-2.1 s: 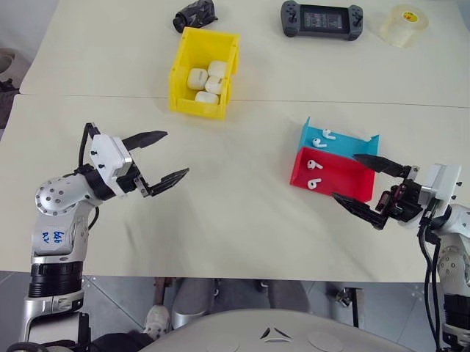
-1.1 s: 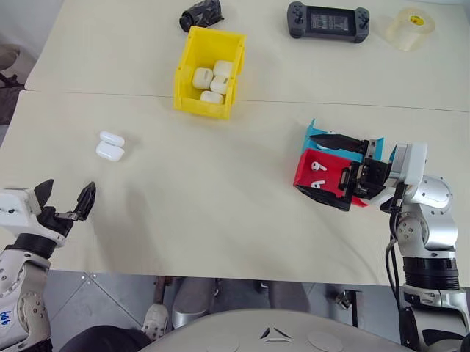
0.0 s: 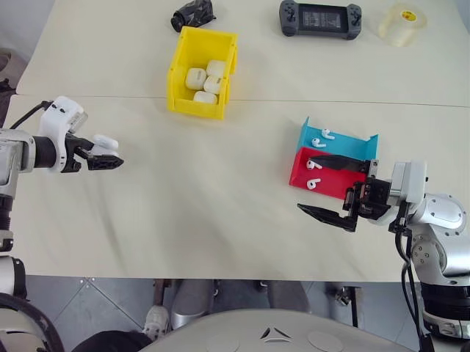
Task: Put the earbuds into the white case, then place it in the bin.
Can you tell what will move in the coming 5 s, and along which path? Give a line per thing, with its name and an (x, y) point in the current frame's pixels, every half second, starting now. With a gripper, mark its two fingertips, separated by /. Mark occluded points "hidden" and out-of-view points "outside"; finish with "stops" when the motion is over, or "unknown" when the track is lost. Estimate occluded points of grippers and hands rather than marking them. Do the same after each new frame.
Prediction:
white earbud case: (104, 149) (115, 141) (133, 129) (167, 142) (233, 190) (266, 201) (265, 220) (262, 225) (262, 221) stops
left gripper: (99, 147)/(124, 161) (110, 138)/(131, 155) (128, 126)/(147, 144) (160, 131)/(182, 160) (233, 173)/(243, 206) (271, 182)/(274, 220) (275, 200)/(272, 240) (271, 205)/(269, 245) (270, 201)/(269, 241) stops
right gripper: (308, 158)/(297, 205) (308, 158)/(296, 205) (307, 160)/(295, 205) (330, 162)/(316, 206) (361, 169)/(345, 213) (355, 174)/(346, 217) (324, 167)/(326, 208) (312, 169)/(319, 201) (313, 177)/(318, 197) (313, 180)/(316, 193) (310, 182)/(313, 194)

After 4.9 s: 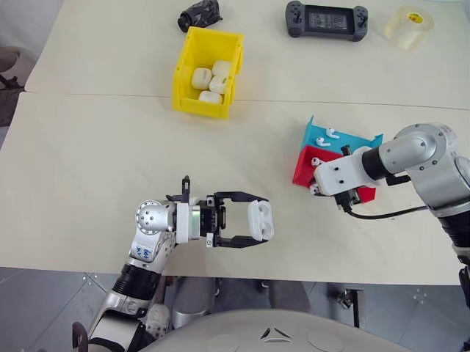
white earbud case: (261, 221) (259, 219) (260, 216) (257, 209) (253, 200) (256, 195) (262, 193) (262, 193) (261, 193) (259, 191) (249, 196)
white earbud: (315, 188) (314, 188) (314, 188) (305, 182) (295, 174) (281, 169) (267, 176) (267, 177) (265, 182) hidden (182, 174)
left gripper: (269, 201)/(268, 241) (267, 198)/(267, 238) (268, 196)/(267, 236) (264, 189)/(265, 229) (260, 182)/(262, 220) (262, 175)/(266, 217) (266, 170)/(272, 216) (266, 171)/(272, 217) (265, 171)/(271, 217) (272, 172)/(269, 215) (258, 178)/(260, 217)
right gripper: (311, 182)/(314, 194) (308, 183)/(311, 195) (308, 183)/(311, 195) (300, 174)/(301, 188) (290, 164)/(287, 178) (278, 159)/(273, 173) (264, 164)/(258, 179) (265, 165)/(259, 180) (263, 167)/(257, 188) (281, 141)/(265, 194) (355, 138)/(330, 179)

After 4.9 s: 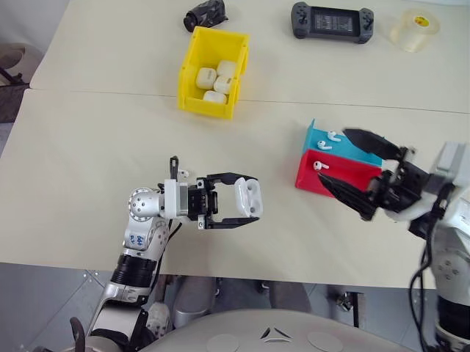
white earbud case: (249, 197) (248, 193) (247, 186) (249, 185) (253, 187) (253, 186) (251, 188) (250, 189) (250, 187) (250, 184) (251, 183)
white earbud: (319, 166) (319, 165) (319, 165) (319, 165) (318, 165) (315, 166) (314, 169) (313, 172) stops
left gripper: (258, 180)/(260, 218) (258, 174)/(260, 213) (255, 167)/(259, 207) (257, 166)/(261, 206) (261, 168)/(265, 208) (261, 167)/(265, 208) (259, 168)/(264, 208) (257, 169)/(262, 209) (258, 167)/(263, 207) (258, 165)/(264, 205) (258, 163)/(264, 202)
right gripper: (342, 131)/(318, 174) (408, 168)/(376, 200) (370, 163)/(344, 197) (339, 159)/(318, 194) (325, 160)/(308, 194) (321, 161)/(305, 196) (319, 162)/(305, 196) (317, 163)/(305, 197) (321, 164)/(310, 198) (319, 163)/(310, 193) (310, 162)/(304, 183)

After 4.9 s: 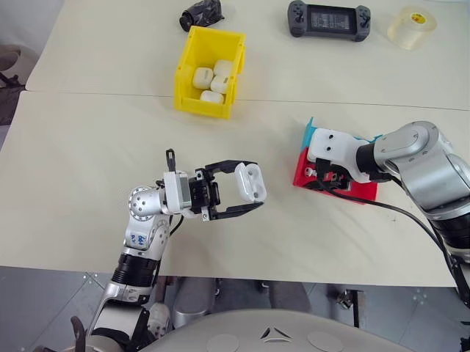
white earbud case: (250, 183) (251, 183) (251, 183) (251, 184) (249, 178) (248, 173) (252, 173) stops
white earbud: (311, 172) (310, 172) (309, 173) (305, 172) (281, 156) (260, 147) (253, 153) (259, 158) (262, 160) (259, 158) (258, 158)
left gripper: (258, 163)/(264, 202) (258, 163)/(264, 202) (258, 163)/(264, 203) (259, 164)/(263, 204) (257, 159)/(262, 200) (255, 154)/(262, 197) stops
right gripper: (311, 161)/(303, 185) (308, 166)/(305, 178) (308, 168)/(305, 178) (303, 167)/(300, 176) (279, 149)/(274, 161) (258, 138)/(252, 152) (252, 144)/(246, 157) (258, 148)/(253, 162) (262, 151)/(256, 166) (258, 148)/(252, 163) (257, 148)/(251, 163)

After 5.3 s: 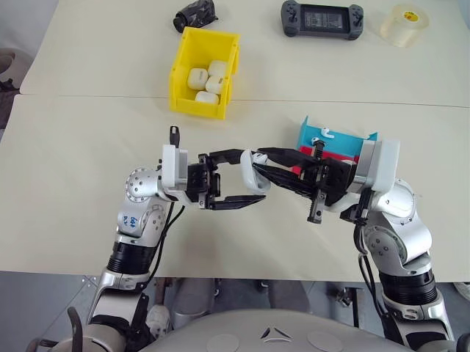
white earbud case: (255, 172) (253, 169) (251, 160) (253, 179) (255, 186) (257, 191) (257, 191) (256, 189) (256, 186) (257, 182) (256, 177)
white earbud: (259, 159) (257, 158) (255, 150) (257, 169) (259, 175) (261, 179) (261, 180) (259, 178) (259, 175) (260, 172) (259, 166)
white earbud: (327, 133) (326, 133) (329, 134) (330, 134) (331, 135) (333, 135) (330, 134) (327, 132) (324, 130) (324, 121) (322, 112)
left gripper: (258, 153)/(266, 197) (261, 150)/(265, 193) (258, 142)/(264, 186) (262, 161)/(264, 204) (264, 167)/(266, 210) (267, 171)/(269, 215) (266, 171)/(268, 214) (264, 170)/(267, 213) (264, 166)/(269, 209) (265, 162)/(269, 206) (264, 157)/(268, 201)
right gripper: (258, 150)/(252, 164) (268, 142)/(259, 174) (300, 137)/(285, 183) (395, 163)/(382, 175) (369, 131)/(350, 152) (347, 106)/(326, 133) (341, 112)/(324, 136) (333, 117)/(322, 137) (323, 123)/(319, 134) (321, 117)/(318, 124) (320, 106)/(317, 114)

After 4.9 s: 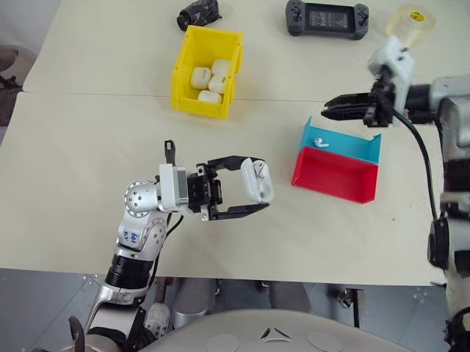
white earbud case: (258, 180) (251, 164) (254, 158) (256, 153) (256, 147) (250, 137) (249, 162) (251, 170) (245, 163) (224, 132) (203, 101)
white earbud: (261, 169) (254, 153) (258, 147) (260, 142) (261, 136) (253, 127) (251, 152) hidden hidden hidden hidden
white earbud: (326, 109) (305, 122) (278, 142) (266, 147) (266, 148) (258, 144) (255, 167) hidden hidden hidden hidden
left gripper: (265, 160)/(269, 205) (258, 145)/(264, 187) (261, 140)/(267, 182) (259, 135)/(269, 176) (259, 130)/(271, 172) (253, 120)/(265, 161) (250, 147)/(256, 182) (253, 155)/(259, 190) (246, 150)/(251, 184) (229, 129)/(238, 165) (213, 108)/(226, 146)
right gripper: (324, 105)/(321, 113) (304, 110)/(302, 119) (278, 129)/(275, 137) (267, 134)/(262, 144) (268, 136)/(263, 146) (263, 138)/(255, 169) (285, 141)/(278, 158) (239, 169)/(239, 173) (269, 159)/(266, 166) (297, 143)/(286, 160) (326, 126)/(307, 153)

